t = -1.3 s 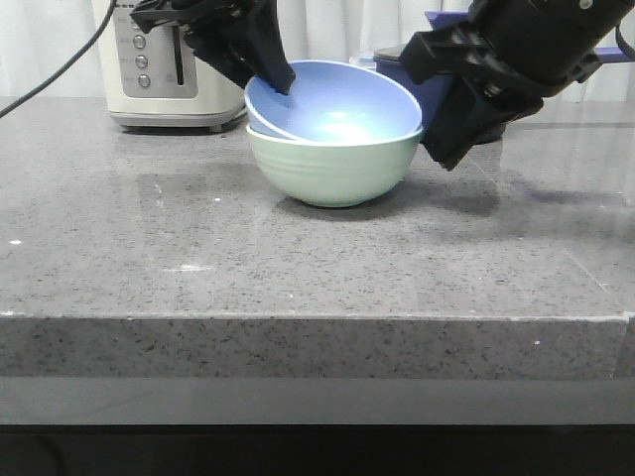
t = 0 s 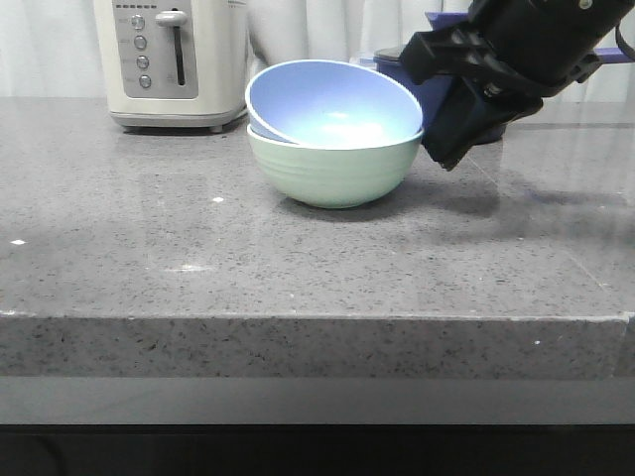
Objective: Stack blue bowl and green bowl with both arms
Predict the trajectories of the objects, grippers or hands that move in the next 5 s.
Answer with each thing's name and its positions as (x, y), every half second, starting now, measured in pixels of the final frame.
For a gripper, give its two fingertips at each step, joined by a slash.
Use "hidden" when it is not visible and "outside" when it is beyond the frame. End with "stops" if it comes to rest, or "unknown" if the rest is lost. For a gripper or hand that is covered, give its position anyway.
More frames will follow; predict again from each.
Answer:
robot's right gripper: (448, 137)/(448, 137) (448, 137)/(448, 137) (491, 94)/(491, 94) outside outside outside outside outside outside outside outside

